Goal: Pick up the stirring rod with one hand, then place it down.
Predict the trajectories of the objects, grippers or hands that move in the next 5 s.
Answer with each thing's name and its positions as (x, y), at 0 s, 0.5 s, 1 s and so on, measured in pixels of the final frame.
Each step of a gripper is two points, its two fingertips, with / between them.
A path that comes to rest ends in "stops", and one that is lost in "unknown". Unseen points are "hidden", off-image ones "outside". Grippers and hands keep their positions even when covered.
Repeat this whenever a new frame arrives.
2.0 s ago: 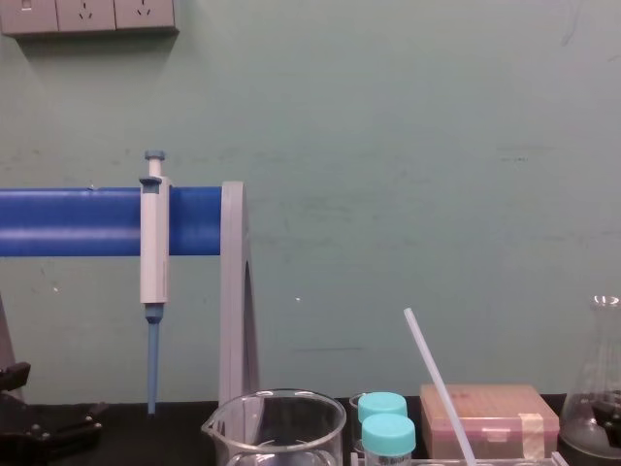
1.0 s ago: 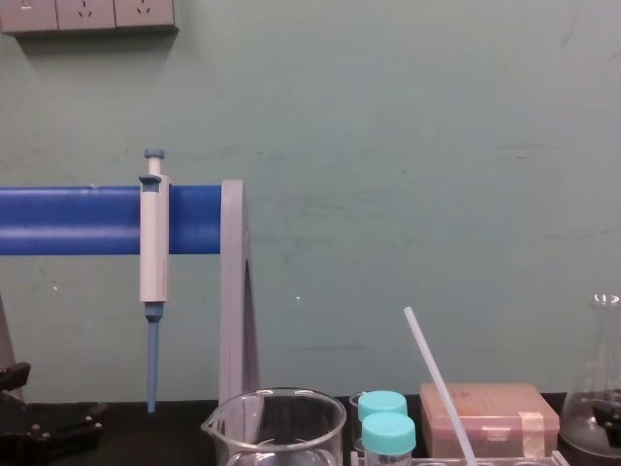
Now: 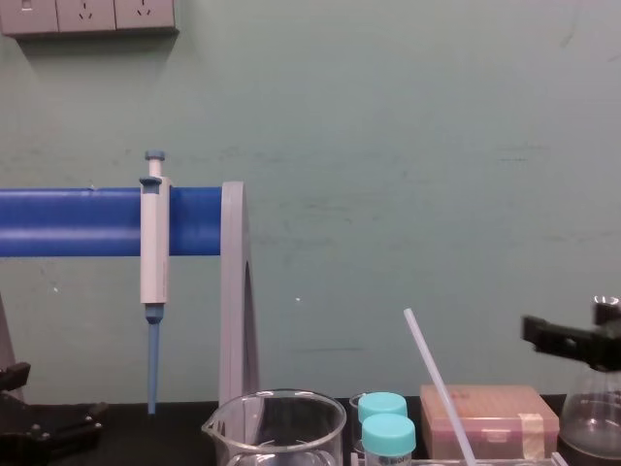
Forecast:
translucent white stirring rod: (457, 429) (457, 429) (457, 429) (457, 429) (457, 429) (460, 408) (464, 382) (475, 342) (515, 248) (533, 216) (531, 222)
right gripper: (527, 328)/(598, 314) (444, 335)/(510, 326) (390, 352)/(453, 343) (391, 365)/(444, 356) (399, 363)/(435, 357) (409, 341)/(436, 336) (419, 314)/(438, 309) (437, 273)/(449, 268) (484, 177)/(499, 173) (504, 145)/(520, 141) (502, 152)/(517, 149)

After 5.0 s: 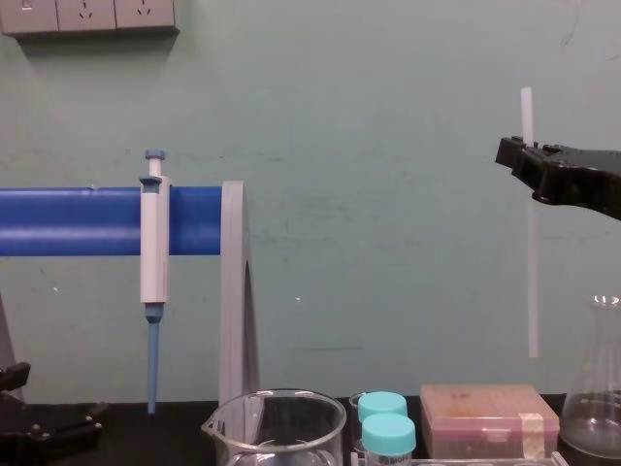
translucent white stirring rod: (531, 222) (530, 229) (530, 234) (533, 236) (534, 237) (523, 242) (510, 278) (499, 316) (489, 342) (484, 373) (483, 407)
right gripper: (502, 152)/(517, 149) (499, 160)/(514, 155) (498, 163)/(513, 158) (501, 165)/(517, 160) (502, 167)/(518, 162) (491, 166)/(506, 163) (478, 200)/(492, 196) (467, 238)/(480, 232) (457, 264)/(471, 258) (452, 296)/(466, 290) (450, 332)/(464, 324)

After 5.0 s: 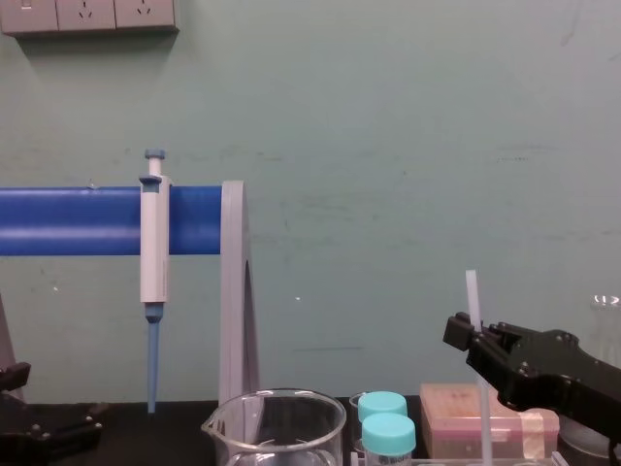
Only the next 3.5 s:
translucent white stirring rod: (483, 407) (475, 412) (466, 418) (458, 423) (454, 425) (450, 428) stops
right gripper: (450, 332)/(464, 324) (447, 338)/(466, 327) (443, 344)/(467, 330) (450, 350)/(479, 333) (496, 355)/(530, 338) (543, 360)/(580, 343) (581, 363)/(619, 347) (582, 360)/(619, 344)

